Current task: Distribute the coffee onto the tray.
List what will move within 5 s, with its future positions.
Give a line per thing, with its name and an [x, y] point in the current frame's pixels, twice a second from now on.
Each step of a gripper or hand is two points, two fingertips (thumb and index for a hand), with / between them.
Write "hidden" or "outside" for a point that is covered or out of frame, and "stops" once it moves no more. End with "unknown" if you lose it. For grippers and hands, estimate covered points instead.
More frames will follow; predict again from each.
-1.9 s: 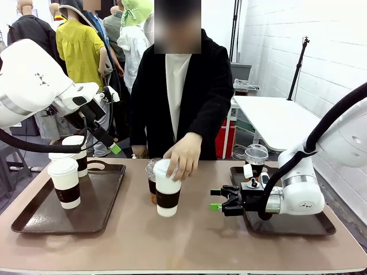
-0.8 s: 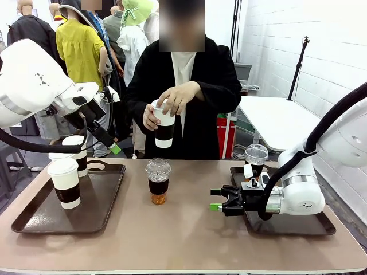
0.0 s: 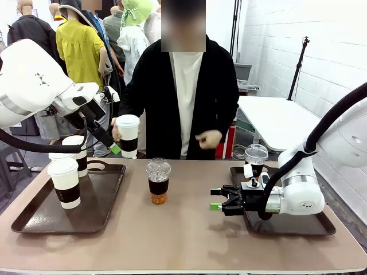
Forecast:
white paper coffee cup with black sleeve: [128, 136] [105, 159] [98, 164] stops
hand on the left: [122, 119]/[120, 136] [115, 144]/[95, 155] [110, 157]/[95, 154] [118, 156]/[112, 154] [174, 150]/[173, 155] [162, 159]/[157, 163] [161, 157]/[154, 162] [159, 157]/[150, 162] [153, 159]/[147, 163] outside outside
hand on the right: [196, 137]/[201, 144] [216, 159]/[220, 164] [218, 160]/[222, 165] [221, 160]/[225, 166] outside outside outside outside outside outside outside
robot's right gripper: [210, 193]/[210, 206] [200, 190]/[199, 203] [190, 187]/[187, 199] [186, 182]/[183, 195] [185, 182]/[182, 195] [183, 182]/[181, 194] [176, 181]/[174, 193] [170, 180]/[169, 192] [166, 181]/[165, 193] [160, 180]/[160, 192] [155, 180]/[154, 192]

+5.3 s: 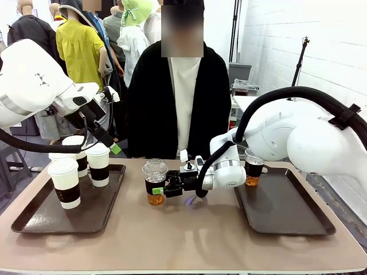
clear iced coffee cup with black sleeve: [155, 182] [155, 181] [155, 180] [173, 164] [204, 163] [207, 165] [215, 166] [236, 169] [259, 177] [269, 184] [269, 189]
robot's right gripper: [152, 180]/[152, 192] [150, 182]/[150, 190] [151, 180]/[150, 187] [170, 164]/[169, 172] [198, 163]/[197, 171] [202, 166]/[201, 174] [205, 167]/[205, 174] [237, 167]/[237, 174] [257, 176]/[260, 184] [263, 185]/[267, 194] [261, 189]/[265, 197]

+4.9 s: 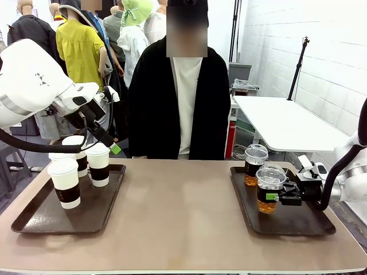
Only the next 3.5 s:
robot's right gripper: [262, 188]/[265, 197] [260, 189]/[263, 198] [259, 190]/[262, 198] [261, 188]/[266, 200] [266, 188]/[271, 199] [279, 190]/[282, 201] [279, 192]/[283, 203] [281, 192]/[285, 202]

